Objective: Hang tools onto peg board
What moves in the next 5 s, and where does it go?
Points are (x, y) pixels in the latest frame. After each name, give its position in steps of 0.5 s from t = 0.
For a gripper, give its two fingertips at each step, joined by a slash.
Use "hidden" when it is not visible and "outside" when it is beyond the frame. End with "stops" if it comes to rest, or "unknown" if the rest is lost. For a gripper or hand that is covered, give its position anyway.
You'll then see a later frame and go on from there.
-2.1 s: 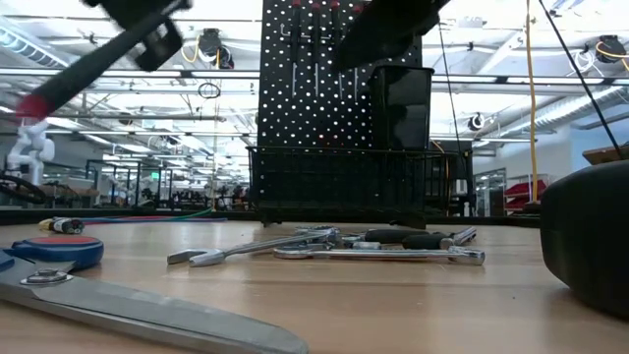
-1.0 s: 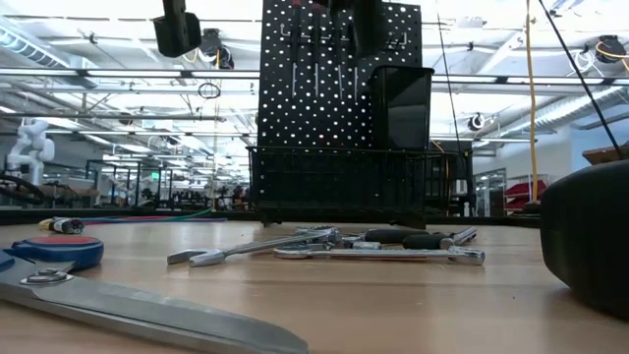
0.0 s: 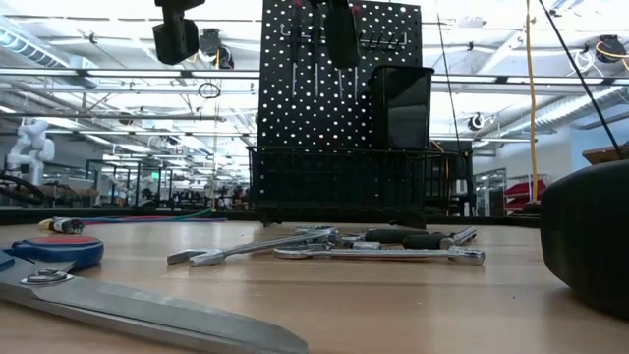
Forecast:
black screwdriver with red cap: hidden hidden (322, 7) hidden hidden (379, 1) (374, 14) (375, 25) (377, 38) (377, 50) (377, 56)
robot's right gripper: outside outside outside outside outside (373, 11)/(374, 12) (368, 26)/(369, 26) (367, 30)/(371, 32) (366, 30)/(372, 33) (367, 26)/(375, 29) (364, 21)/(381, 25)

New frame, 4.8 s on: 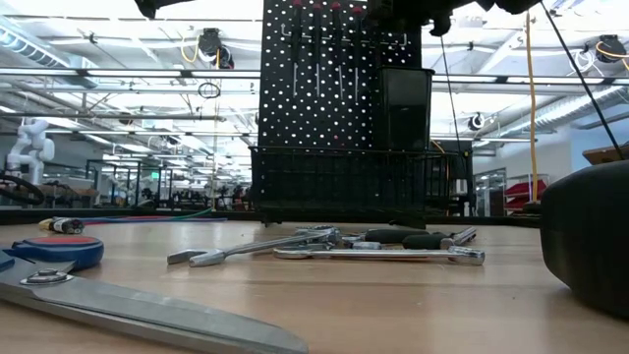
robot's left gripper: outside outside outside outside outside outside outside outside outside outside (222, 3)/outside
robot's right gripper: (362, 29)/(377, 32) outside/(391, 1) outside/(391, 7) (391, 62)/(403, 73) (383, 35)/(385, 36) (372, 41)/(372, 41) (372, 51)/(372, 51) (367, 56)/(367, 56) (381, 27)/(381, 27) (388, 63)/(388, 63) (438, 160)/(438, 160)

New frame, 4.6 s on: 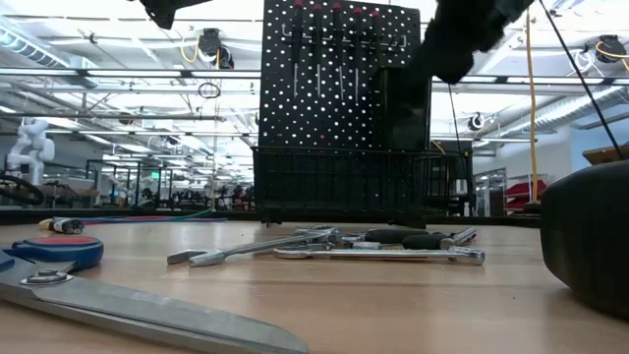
robot's left gripper: outside (223, 8)/outside outside (275, 85)/(269, 74) (270, 169)/(260, 159) (291, 193)/(282, 181) (284, 197)/(274, 182) (306, 192)/(305, 177) (297, 250)/(303, 248) (289, 248)/(292, 255) (293, 207)/(294, 208)
robot's right gripper: (399, 88)/(399, 88) (439, 189)/(439, 189) (472, 229)/(455, 223) (463, 200)/(441, 193) (404, 150)/(396, 151) (399, 150)/(392, 151) (394, 150)/(388, 151) (392, 151)/(387, 152) (394, 152)/(388, 153) (389, 151)/(385, 152) (388, 150)/(384, 151)

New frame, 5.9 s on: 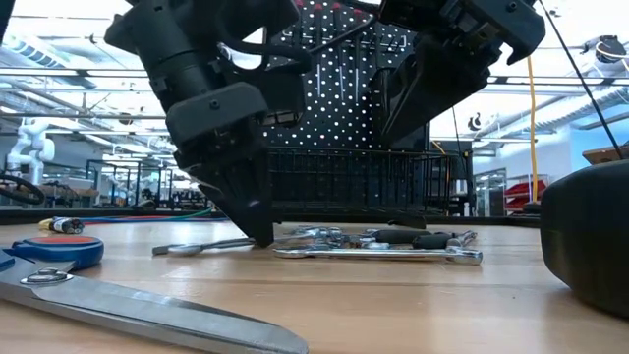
large silver combination wrench: (239, 243) (266, 234) (263, 234) (259, 240) (258, 241) (265, 242) (269, 243) (269, 243) (256, 241) stops
black-handled pliers: (404, 240) (438, 241) (449, 242) stops
small silver wrench: (303, 234) (295, 234) (290, 234) stops
robot's left gripper: (260, 257)/(262, 261) (278, 249)/(278, 250) (306, 195)/(306, 195) (279, 214)/(278, 215) (254, 234)/(246, 242) (239, 275)/(237, 277) (254, 244)/(253, 245) (259, 240)/(259, 240) (235, 231)/(235, 231) (234, 230)/(234, 230) (281, 209)/(281, 209)
robot's right gripper: (387, 150)/(383, 150) (388, 150)/(384, 151) (388, 150)/(384, 151) (379, 150)/(376, 152) (378, 149)/(375, 151) (377, 149)/(374, 150) (378, 156)/(374, 156) (363, 214)/(357, 212) (353, 204)/(353, 204) (349, 143)/(349, 143) (414, 103)/(414, 103)

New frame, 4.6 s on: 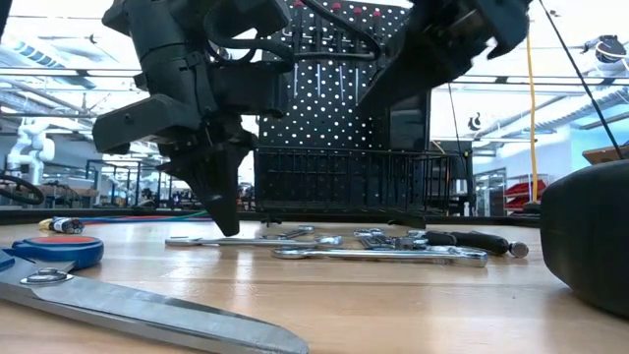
large silver combination wrench: (253, 241) (253, 241) (254, 237) (256, 231) (258, 231) (258, 229) (258, 229) (259, 228) (256, 227) (250, 227) (244, 227)
small silver wrench: (289, 234) (289, 234) (289, 234) (289, 234) (289, 234) (289, 234) (289, 234) (289, 234) (286, 234) (281, 235) (275, 235)
robot's left gripper: (235, 230)/(235, 230) (313, 189)/(313, 189) (344, 202)/(344, 202) (341, 237)/(341, 237) (326, 248)/(326, 248) (320, 252)/(320, 252) (317, 253)/(317, 253) (317, 252)/(317, 252) (312, 253)/(312, 253) (308, 239)/(308, 240) (305, 231)/(305, 233)
robot's right gripper: (357, 124)/(357, 124) (414, 104)/(414, 104) (404, 97)/(404, 97) (405, 127)/(405, 127) (378, 195)/(378, 195) (306, 224)/(306, 224) (297, 221)/(297, 221) stops

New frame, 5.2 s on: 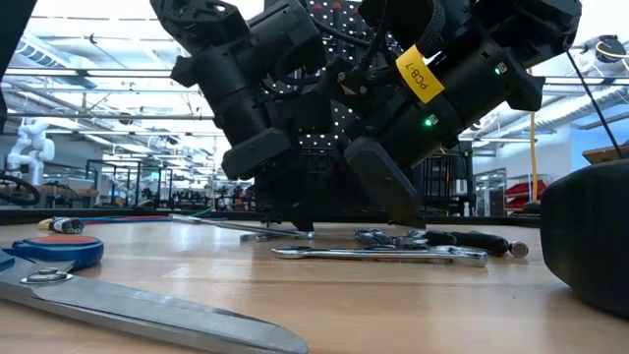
robot's left gripper: (307, 229)/(307, 231) (312, 208)/(311, 211) (293, 155)/(292, 158) (255, 72)/(250, 68) (251, 10)/outside (251, 17)/(242, 5) (258, 12)/(248, 1) (253, 13)/(243, 3) outside outside outside
robot's right gripper: (299, 221)/(299, 221) (299, 222)/(299, 222) (298, 218)/(298, 218) (269, 181)/(275, 177) (278, 183)/(284, 180) (283, 194)/(287, 189) (280, 194)/(287, 190) (247, 172)/(260, 173) (217, 229)/(233, 220) (250, 266)/(261, 257) (260, 271)/(261, 270)

